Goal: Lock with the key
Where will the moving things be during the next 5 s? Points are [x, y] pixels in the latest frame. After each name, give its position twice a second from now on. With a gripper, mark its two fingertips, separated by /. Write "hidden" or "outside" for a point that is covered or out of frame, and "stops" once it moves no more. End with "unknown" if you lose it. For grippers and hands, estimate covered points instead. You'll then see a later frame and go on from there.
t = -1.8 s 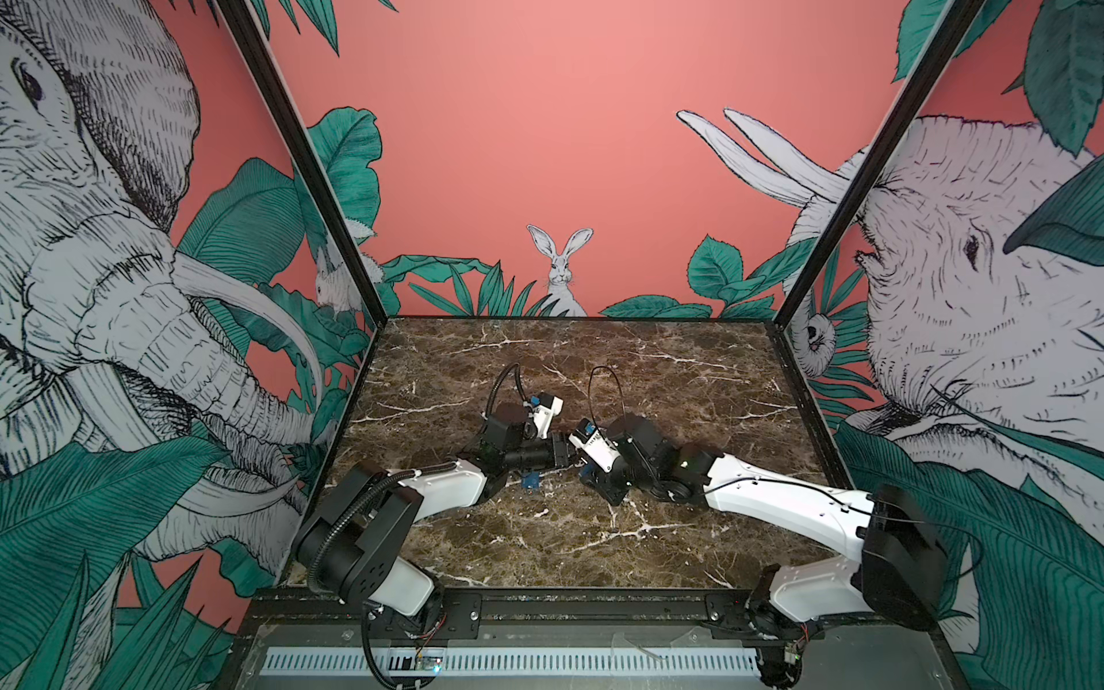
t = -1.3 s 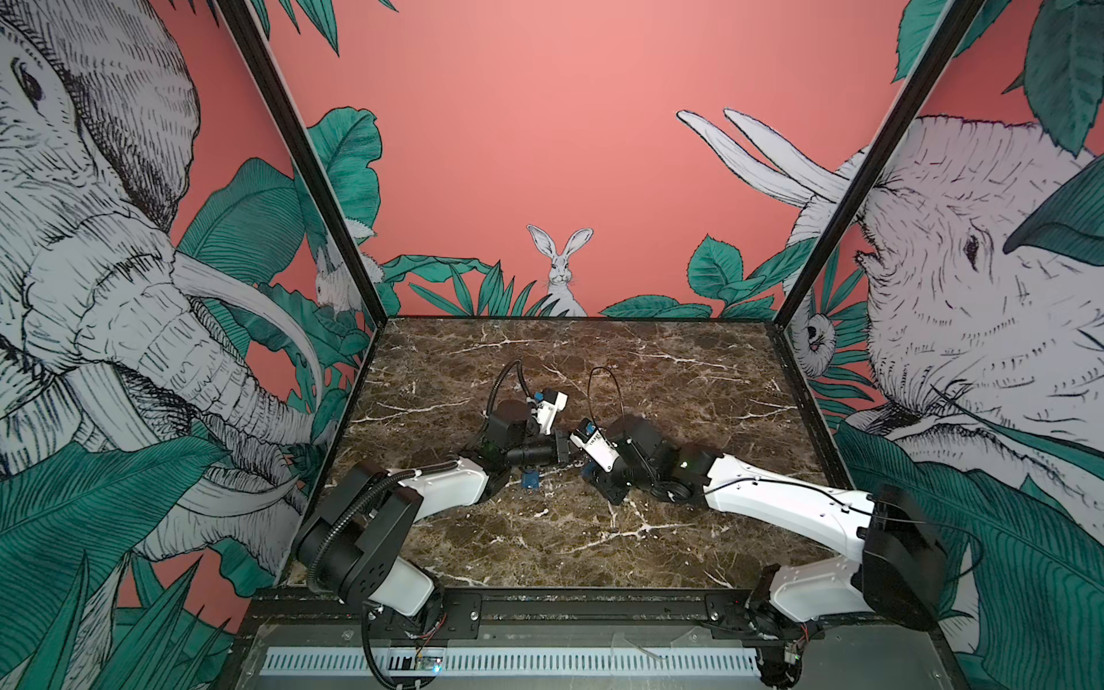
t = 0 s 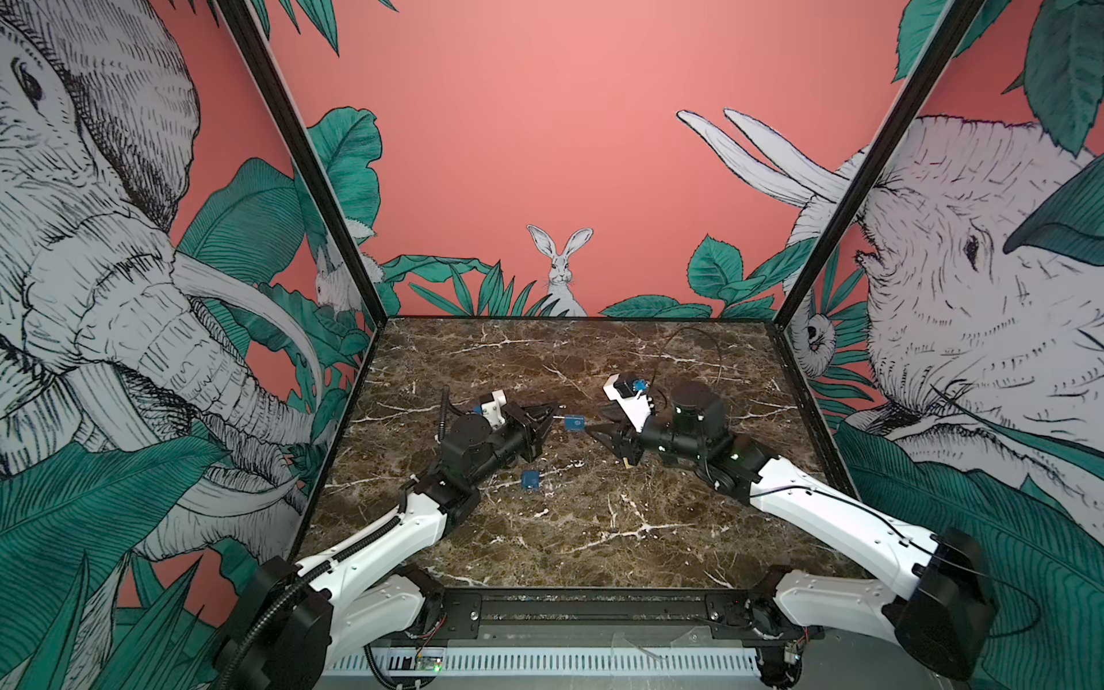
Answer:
blue padlock: [571, 423] [570, 422] [573, 420] [574, 418] [584, 419] [609, 425] [608, 427] [601, 428] [600, 425] [605, 423] [609, 420]
small silver key: [588, 424] hidden hidden hidden hidden hidden hidden [618, 428] [619, 425] [624, 423] [628, 420]
left gripper: [557, 407]/[552, 424] [559, 406]/[555, 423] [563, 403]/[557, 421] [564, 401]/[559, 418] [566, 380]/[565, 402] [563, 398]/[556, 419] [571, 407]/[565, 424] [583, 411]/[580, 424] [589, 413]/[587, 424] stops
right gripper: [590, 423]/[586, 431] [578, 417]/[576, 425] [578, 416]/[576, 424] [580, 415]/[578, 423] [590, 417]/[588, 425] [613, 422]/[611, 430] [618, 422]/[616, 432] [618, 421]/[617, 433] [612, 419]/[612, 429] stops

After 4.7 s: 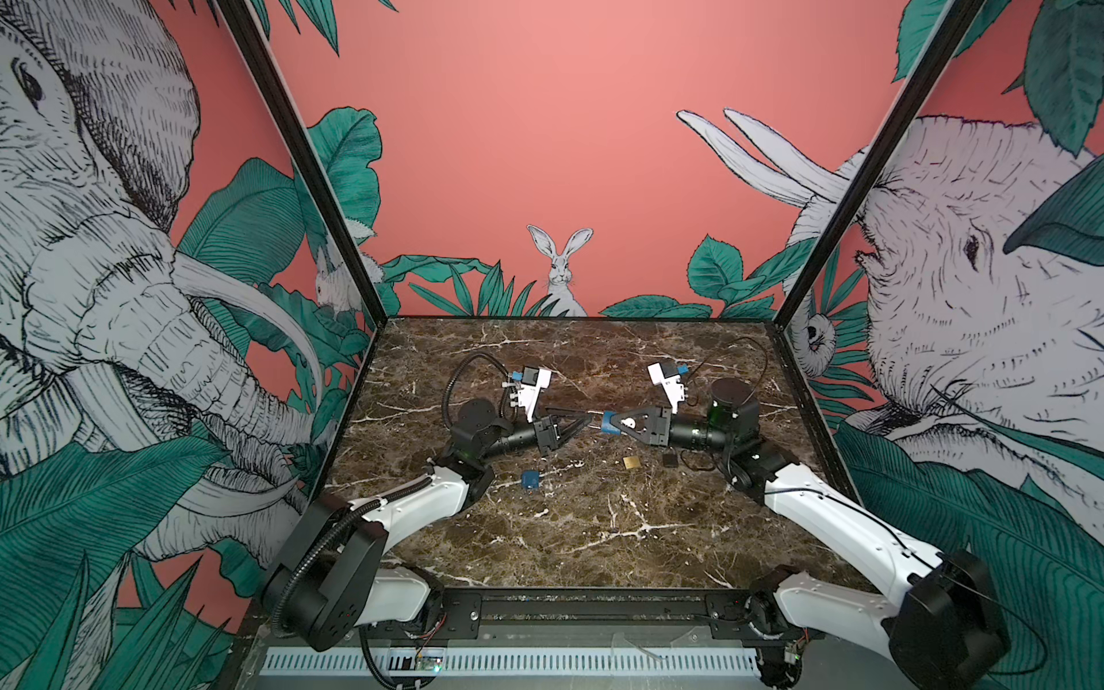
left gripper: [588, 412]/[586, 421] [588, 412]/[588, 419] [587, 411]/[587, 418] [586, 411]/[586, 417] [585, 406]/[585, 413] [589, 408]/[588, 415] [594, 412]/[593, 419] [607, 417]/[604, 425] [619, 419]/[615, 428] stops

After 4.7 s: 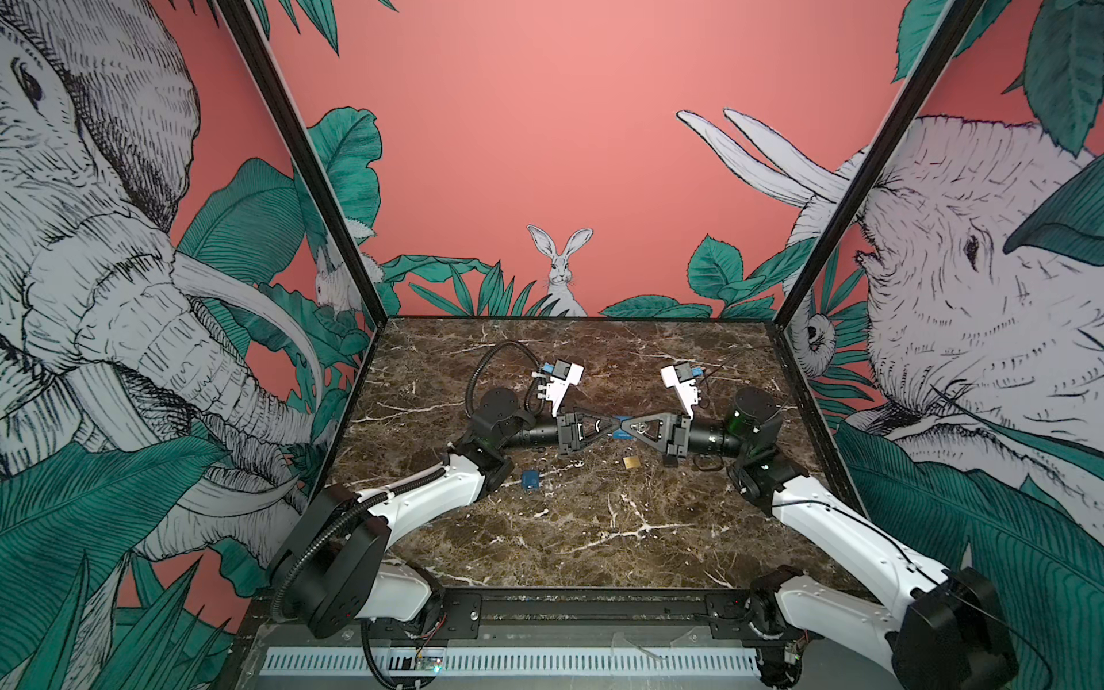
right gripper: [621, 421]/[621, 428] [621, 419]/[621, 426] [624, 419]/[624, 426] [624, 423]/[624, 430] [623, 419]/[623, 428] [623, 419]/[623, 428] [632, 423]/[632, 430] [637, 423]/[637, 430] stops

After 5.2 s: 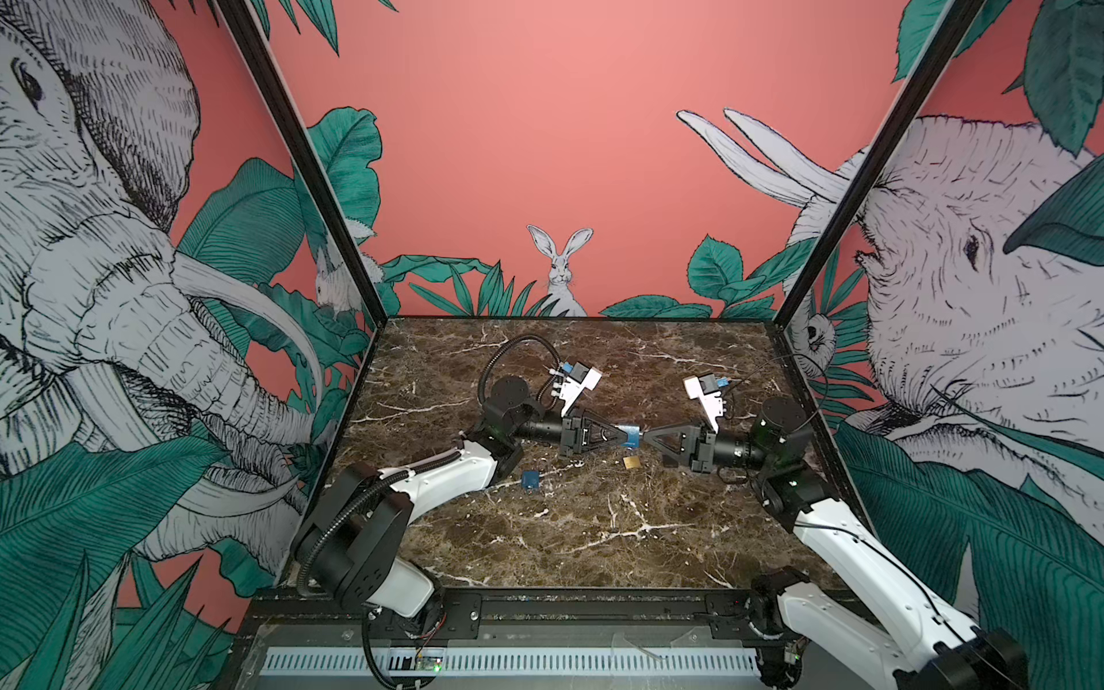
blue padlock: [626, 436] [624, 436] [621, 435] [614, 428] [578, 405] [571, 421] [581, 428] [592, 435] [603, 456] [593, 476] [589, 458]
left gripper: [626, 433]/[624, 440] [624, 433]/[623, 440] [623, 431]/[621, 438] [616, 424]/[614, 431] [580, 404]/[576, 412] [573, 419]/[569, 428] [583, 428]/[580, 435] [593, 435]/[588, 443] [605, 452]/[598, 460] [597, 470]/[589, 474] [592, 450]/[583, 454]
right gripper: [643, 433]/[643, 438] [647, 433]/[647, 438] [650, 430]/[650, 436] [654, 426]/[654, 433] [630, 447]/[630, 454] [611, 450]/[609, 459] [612, 464]/[611, 471] [612, 462]/[611, 469] [633, 446]/[632, 453] [662, 452]/[662, 459] [658, 454]/[658, 461]

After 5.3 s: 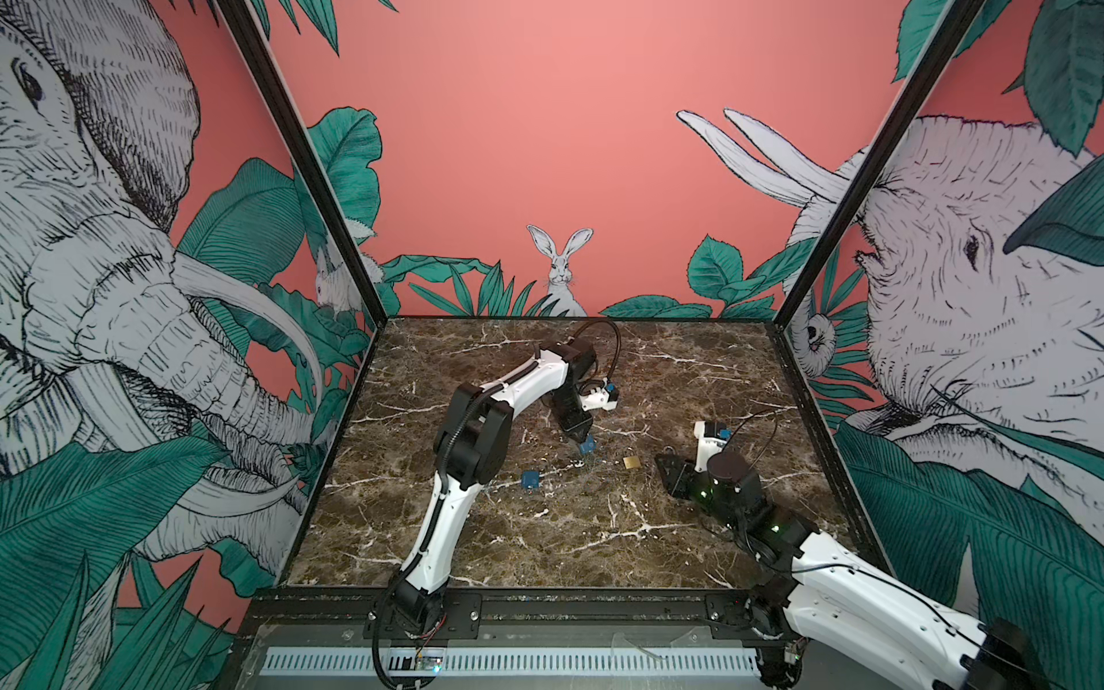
left gripper: [588, 438]/[580, 442] [592, 395]/[574, 402] [546, 418]/[538, 432] [510, 434]/[508, 454] [487, 441]/[488, 462] [474, 445]/[477, 468] [476, 447]/[478, 469] [498, 444]/[495, 465] [524, 442]/[516, 459] [557, 441]/[551, 455] [568, 442]/[565, 455]
right gripper: [656, 455]/[656, 462] [657, 450]/[657, 457] [577, 462]/[581, 474] [526, 471]/[532, 486] [518, 476]/[525, 490] [511, 479]/[521, 491] [509, 478]/[519, 490] [534, 472]/[543, 485] [566, 466]/[573, 478] [565, 452]/[570, 464] [567, 450]/[572, 462]

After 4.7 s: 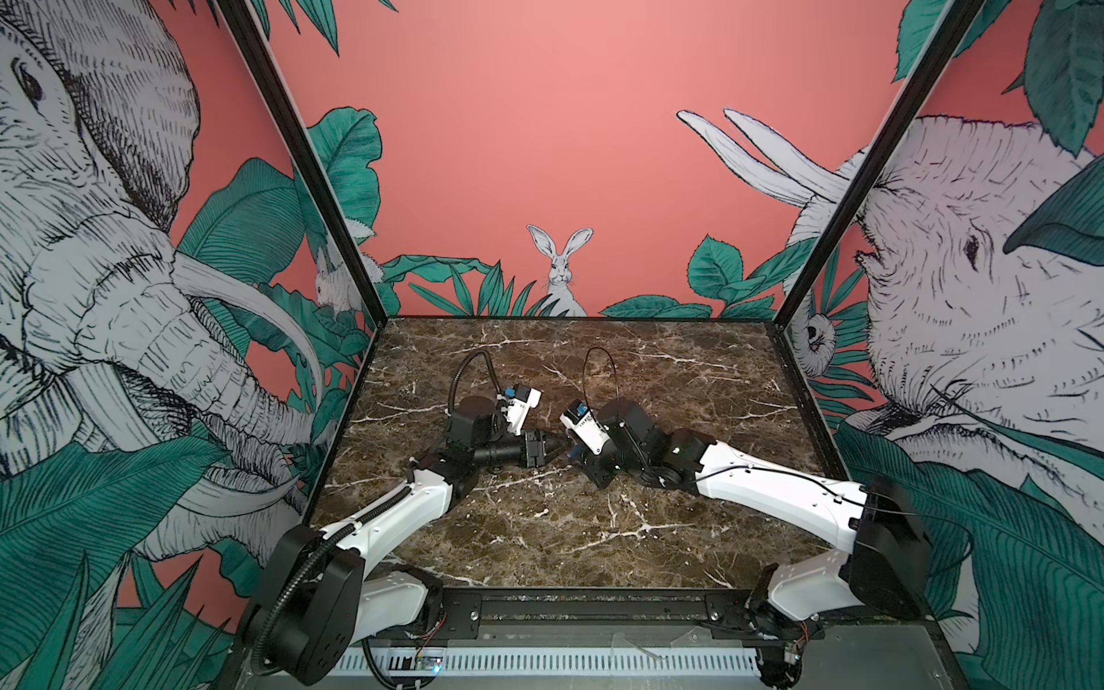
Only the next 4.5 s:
blue padlock: hidden hidden hidden hidden [583, 431] [616, 418] [641, 410] [646, 410] stops
left gripper: [562, 440]/[559, 455] [571, 443]/[569, 455] [575, 443]/[574, 454] [578, 438]/[577, 448] [579, 422]/[578, 433] [610, 407]/[607, 421] [635, 398]/[632, 414] [641, 398]/[637, 412] [645, 398]/[642, 408] [648, 397]/[645, 407]
right gripper: [566, 450]/[571, 462] [568, 450]/[573, 462] [570, 452]/[575, 464] [580, 447]/[584, 459] [605, 428]/[609, 439] [635, 412]/[637, 420] [654, 401]/[654, 410] [656, 405]/[655, 414] [663, 409]/[661, 416] [671, 401]/[667, 416]

